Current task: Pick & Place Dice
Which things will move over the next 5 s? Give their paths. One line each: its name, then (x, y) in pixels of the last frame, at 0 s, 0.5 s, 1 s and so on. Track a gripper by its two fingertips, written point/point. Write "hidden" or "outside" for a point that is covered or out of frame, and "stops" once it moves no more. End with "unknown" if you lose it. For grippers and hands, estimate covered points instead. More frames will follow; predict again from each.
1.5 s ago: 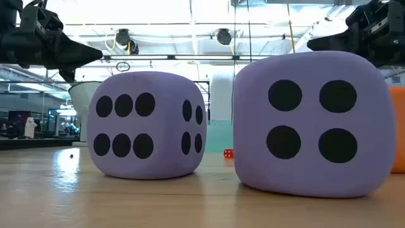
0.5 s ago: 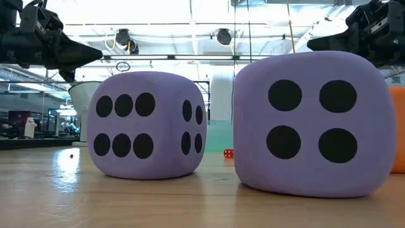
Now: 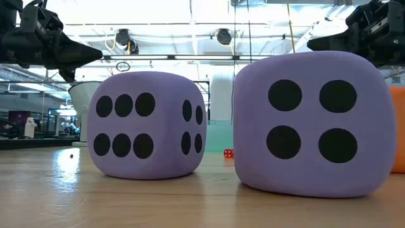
robot's right gripper: (311, 55)/(311, 55) (311, 55)/(311, 55) (311, 55)/(311, 55) (311, 55)/(311, 55) (311, 55)/(311, 55) (311, 55)/(311, 55) (311, 55)/(311, 55) (311, 55)/(311, 55) (309, 54)/(309, 54) (310, 45)/(310, 45) (315, 19)/(315, 19)

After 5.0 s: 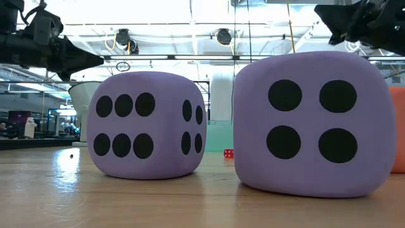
orange foam die: (390, 129) (390, 129) (390, 129) (390, 129) (390, 129) (390, 129) (390, 129) (390, 129) (387, 128) (383, 127) (360, 123)
robot's left gripper: (103, 60)/(103, 59) (104, 52)/(103, 51) stops
robot's right gripper: (315, 19)/(315, 19) (307, 12)/(307, 12) (253, 7)/(254, 10) outside (356, 26)/(360, 29) (345, 56)/(360, 63) (331, 65)/(360, 77) (342, 94)/(375, 106) (393, 132)/(403, 132) outside/(393, 117) (391, 82)/(382, 104)

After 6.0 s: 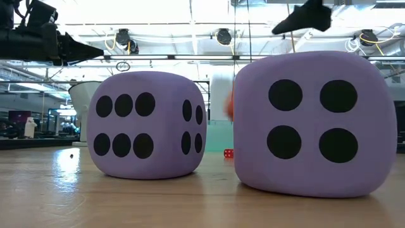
orange foam die: (253, 106) (240, 123) (239, 131) stops
robot's left gripper: (104, 53)/(104, 53) (104, 53)/(104, 53) (104, 55)/(104, 55) (104, 61)/(104, 61) stops
robot's right gripper: outside/(270, 27) outside/(273, 33) (285, 57)/(266, 72) (302, 66)/(276, 76) (316, 92)/(285, 98) (315, 111)/(285, 112) (316, 112)/(288, 117) (270, 40)/(262, 54) (256, 86)/(255, 82) (258, 110)/(253, 105) (259, 103)/(257, 96)

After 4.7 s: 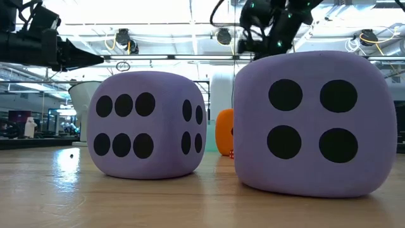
orange foam die: (239, 132) (239, 132) (239, 132) (239, 132) (239, 132) (239, 132) (241, 130) (242, 127) (243, 124) (223, 88) (213, 70)
robot's right gripper: (257, 102)/(253, 97) (238, 89)/(239, 85) (221, 41)/(215, 57) (236, 18)/(234, 42) (229, 74)/(239, 84) (234, 91)/(246, 95) (237, 114)/(247, 116) (250, 122)/(252, 125) (235, 105)/(241, 110) (227, 85)/(232, 92) (209, 47)/(219, 53)

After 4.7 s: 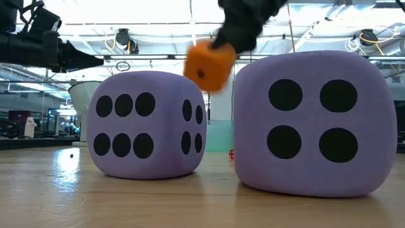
orange foam die: (209, 65) (216, 73) (205, 101) (201, 105) (206, 127) (207, 132) (206, 132) (206, 132) (199, 132) (200, 131) (203, 131)
robot's left gripper: (103, 63)/(104, 62) (103, 63)/(103, 62) (103, 63)/(103, 62) (103, 63)/(103, 63) (103, 63)/(103, 63) (103, 64)/(103, 64) (113, 74)/(112, 74) (118, 81)/(119, 81) stops
robot's right gripper: (210, 45)/(216, 57) (214, 60)/(224, 65) (201, 102)/(207, 99) (200, 104)/(199, 94) (201, 121)/(200, 107) (193, 91)/(199, 82) (208, 96)/(208, 96) (224, 111)/(224, 111) (207, 115)/(207, 115) (227, 124)/(227, 124) (227, 125)/(227, 125)

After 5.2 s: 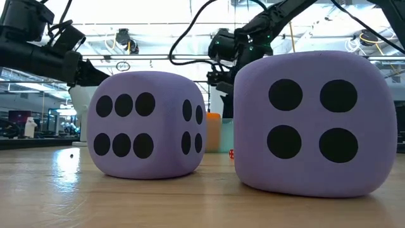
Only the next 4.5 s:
robot's left gripper: (118, 81)/(119, 81) (119, 81)/(119, 81) (120, 74)/(120, 73) (129, 40)/(129, 39) (131, 40)/(131, 39) (114, 16)/(114, 16) (124, 39)/(124, 39) (127, 50)/(127, 49) (131, 53)/(131, 52) (132, 54)/(132, 54)
robot's right gripper: (224, 122)/(224, 122) (218, 61)/(218, 61) (244, 34)/(244, 34) (251, 56)/(251, 56) (258, 43)/(258, 43) (284, 23)/(284, 23) (278, 52)/(278, 52) (268, 28)/(264, 37) outside/(256, 12) outside/(255, 8)

